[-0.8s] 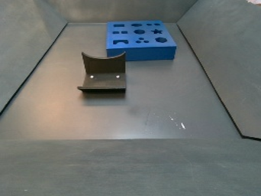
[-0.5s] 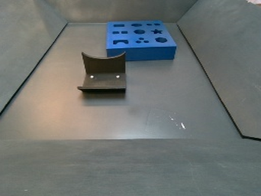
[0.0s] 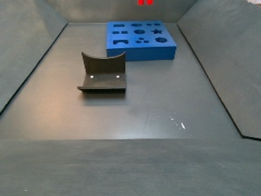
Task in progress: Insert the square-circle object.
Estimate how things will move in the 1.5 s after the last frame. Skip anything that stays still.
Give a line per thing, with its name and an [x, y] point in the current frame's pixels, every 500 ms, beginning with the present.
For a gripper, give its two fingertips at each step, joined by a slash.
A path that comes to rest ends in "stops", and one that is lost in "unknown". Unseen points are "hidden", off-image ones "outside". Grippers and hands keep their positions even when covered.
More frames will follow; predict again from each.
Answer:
red two-pronged square-circle peg: [145, 1] [149, 7] [152, 11] [156, 14]
robot gripper: outside [143, 5]/[159, 5] [144, 7]/[161, 5] [148, 12]/[164, 11]

